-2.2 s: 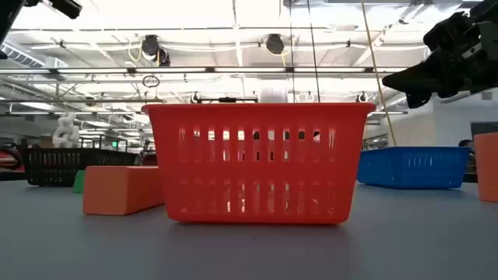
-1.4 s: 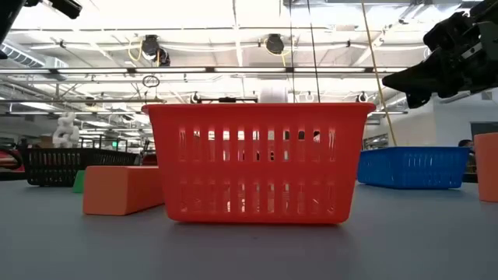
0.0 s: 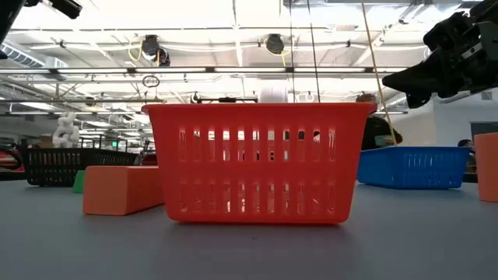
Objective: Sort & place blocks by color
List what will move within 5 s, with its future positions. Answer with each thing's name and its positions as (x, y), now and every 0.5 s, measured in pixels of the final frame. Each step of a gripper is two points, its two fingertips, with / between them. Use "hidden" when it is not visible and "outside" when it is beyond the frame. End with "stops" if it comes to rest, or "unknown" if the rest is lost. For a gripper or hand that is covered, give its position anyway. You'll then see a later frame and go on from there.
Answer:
robot's left gripper: outside outside outside (128, 31)/(127, 29) (135, 55)/(135, 54) (144, 60)/(151, 57) (149, 92)/(163, 91) (143, 115)/(155, 116) (103, 128)/(123, 132) (91, 155)/(113, 161) (91, 170)/(112, 177)
robot's right gripper: (387, 95)/(387, 95) (385, 81)/(385, 81) (385, 77)/(385, 77) (385, 66)/(383, 70) (381, 54)/(377, 59) (374, 67)/(372, 72) (373, 59)/(371, 70) (372, 52)/(370, 65) (373, 42)/(371, 59) stops

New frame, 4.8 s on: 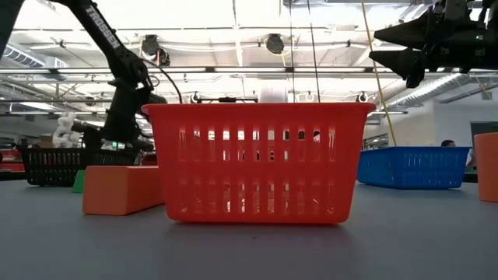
robot's left gripper: (92, 170)/(113, 176) (93, 171)/(110, 176) (105, 174)/(105, 175) (104, 168)/(108, 169) (98, 168)/(114, 174) (104, 179)/(111, 181) (128, 153)/(134, 153) (114, 119)/(120, 119) (83, 127)/(104, 134) (110, 115)/(134, 109) (89, 139)/(119, 140)

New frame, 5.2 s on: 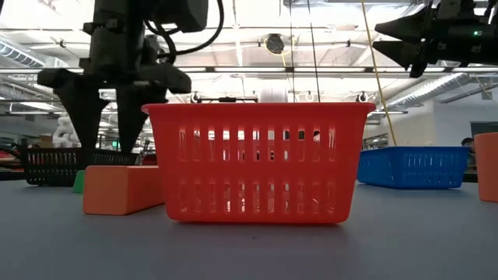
green block: (87, 182) (87, 182) (85, 182) (95, 181) (102, 142) (85, 114) hidden hidden hidden hidden hidden
robot's left gripper: (91, 154)/(125, 157) (67, 173)/(107, 181) (67, 189)/(108, 195) (94, 191)/(113, 193) (119, 133)/(136, 133) (83, 130)/(100, 136) (115, 131)/(141, 137) (239, 91)/(253, 84) (263, 71)/(270, 59) (257, 81)/(264, 71) (245, 98)/(253, 90)
robot's right gripper: (376, 28)/(373, 44) (377, 25)/(373, 43) (378, 24)/(373, 42) (377, 26)/(373, 45) (377, 25)/(373, 44) (376, 28)/(372, 47) (373, 41)/(371, 56) (367, 72)/(367, 82) (350, 81)/(361, 83) (339, 129)/(352, 128) (337, 153)/(347, 151)

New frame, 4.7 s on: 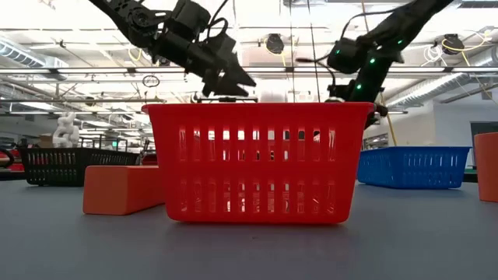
dark red block: hidden hidden hidden hidden hidden hidden (371, 125) (396, 138) hidden hidden hidden
robot's left gripper: (249, 94)/(256, 86) (245, 99)/(252, 91) (245, 100)/(252, 92) (244, 101)/(251, 94) (244, 102)/(250, 95) (243, 103)/(250, 96) (243, 103)/(250, 96) (244, 102)/(251, 94) (243, 104)/(251, 96) (237, 113)/(248, 103) (242, 106)/(259, 98)
robot's right gripper: (336, 140)/(349, 139) (345, 156)/(349, 151) (355, 173)/(349, 166) (346, 168)/(339, 160) (351, 179)/(344, 173) (355, 166)/(353, 163) (374, 123)/(372, 123) (406, 144)/(402, 143) (400, 144)/(394, 143) (356, 113)/(356, 118) (305, 78)/(313, 78)

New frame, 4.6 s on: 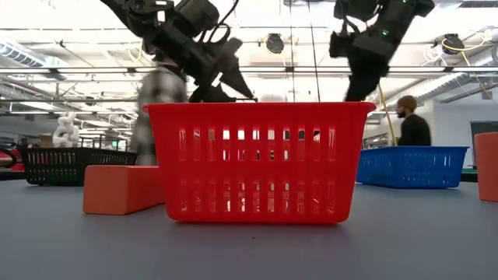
orange block: hidden hidden hidden hidden hidden hidden (270, 109) (264, 61) (250, 103) (232, 198) (232, 198)
robot's left gripper: (242, 109)/(253, 97) (246, 116)/(264, 106) (258, 146)/(280, 141) (251, 166)/(273, 164) (255, 179)/(278, 178) (257, 177)/(269, 178) (274, 136)/(284, 133) (259, 52)/(270, 39) (251, 117)/(262, 109) (238, 129)/(274, 108) (152, 99)/(179, 78)
robot's right gripper: (343, 105)/(344, 110) (303, 75)/(311, 76) (303, 69)/(311, 69) (312, 56)/(320, 57) (318, 51)/(326, 53) (318, 53)/(325, 54) (318, 53)/(325, 54) (329, 61)/(335, 64) (338, 68)/(339, 78) (345, 65)/(343, 76) (350, 71)/(347, 82)

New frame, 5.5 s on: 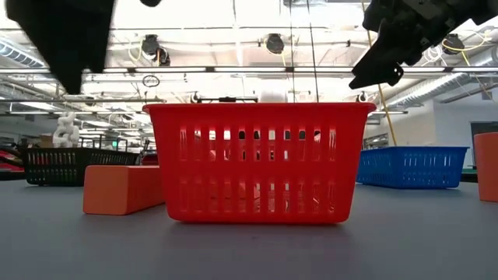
robot's left gripper: (77, 94)/(97, 76) (154, 85)/(179, 84) (210, 88)/(229, 94) (286, 89)/(301, 85) (312, 79)/(324, 67) (256, 52)/(261, 37) (216, 107)/(217, 100) (211, 159)/(203, 158) (226, 171)/(216, 174) (224, 184)/(215, 189) (239, 149)/(238, 151)
robot's right gripper: (354, 72)/(352, 85) (369, 62)/(361, 79) (362, 60)/(356, 74) (368, 78)/(359, 87) (361, 68)/(350, 72) (328, 72)/(328, 76) (282, 81)/(284, 84) (274, 67)/(278, 74) (276, 73)/(280, 79) (277, 75)/(281, 81) (281, 86)/(287, 94)

